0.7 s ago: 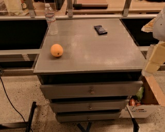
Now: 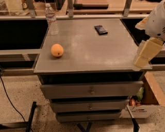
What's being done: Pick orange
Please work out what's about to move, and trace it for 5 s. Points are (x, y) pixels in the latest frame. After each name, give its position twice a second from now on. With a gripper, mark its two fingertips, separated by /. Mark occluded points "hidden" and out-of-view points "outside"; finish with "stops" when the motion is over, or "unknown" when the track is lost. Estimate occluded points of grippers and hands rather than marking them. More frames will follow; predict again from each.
robot gripper: (135, 69)/(136, 27) (121, 64)/(123, 26) (107, 59)/(110, 26) (93, 56)/(99, 26) (83, 54)/(88, 26) (72, 53)/(78, 26) (65, 54)/(70, 28) (60, 58)/(66, 33) (58, 60)/(64, 35) (56, 60)/(62, 36) (53, 58)/(58, 38)

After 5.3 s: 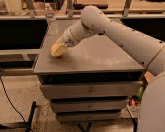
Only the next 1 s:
orange: (57, 50) (58, 49) (61, 45)
robot gripper: (53, 55)/(55, 43) (54, 53)/(56, 42) (57, 48)/(59, 38)

